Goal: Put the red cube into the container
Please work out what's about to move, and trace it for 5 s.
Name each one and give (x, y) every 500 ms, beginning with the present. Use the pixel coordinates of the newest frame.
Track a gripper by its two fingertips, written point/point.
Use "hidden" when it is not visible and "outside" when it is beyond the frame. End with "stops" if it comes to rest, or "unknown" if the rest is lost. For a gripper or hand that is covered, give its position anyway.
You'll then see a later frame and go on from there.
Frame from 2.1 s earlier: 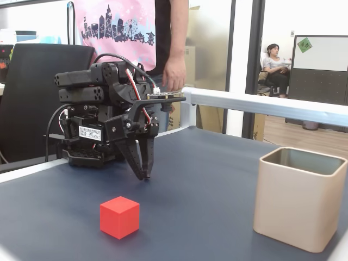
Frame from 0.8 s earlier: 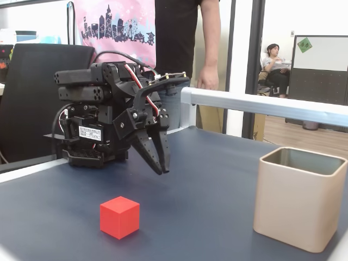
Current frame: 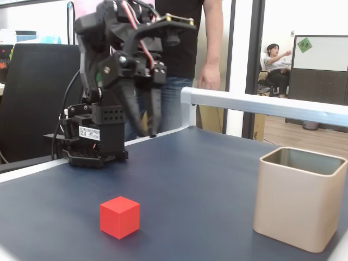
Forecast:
red cube: (120, 217) (120, 217) (120, 217) (120, 217) (120, 217) (120, 216) (121, 214) (175, 162) (266, 107) (303, 118) (302, 131)
black robot gripper: (144, 136)/(153, 135) (120, 163)/(151, 157) (96, 190)/(150, 179) (96, 219)/(150, 203) (99, 223)/(154, 207) (103, 224)/(147, 213) (106, 224)/(141, 219) (165, 171)/(191, 164) (263, 114)/(277, 106) (304, 126)/(315, 118) (303, 139)/(313, 131)

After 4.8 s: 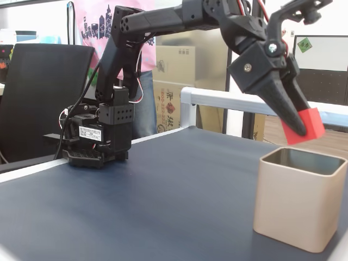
red cube: (303, 126) (300, 139) (301, 139) hidden hidden hidden hidden hidden hidden hidden hidden
black robot gripper: (304, 134)/(314, 126) (301, 147)/(312, 139) (301, 148)/(312, 139) (302, 147)/(321, 129) (302, 146)/(321, 132) (303, 144)/(318, 139) (243, 118)/(249, 116) (188, 162)/(194, 159) (174, 169)/(180, 167) (153, 177)/(159, 175) (144, 179)/(150, 177)

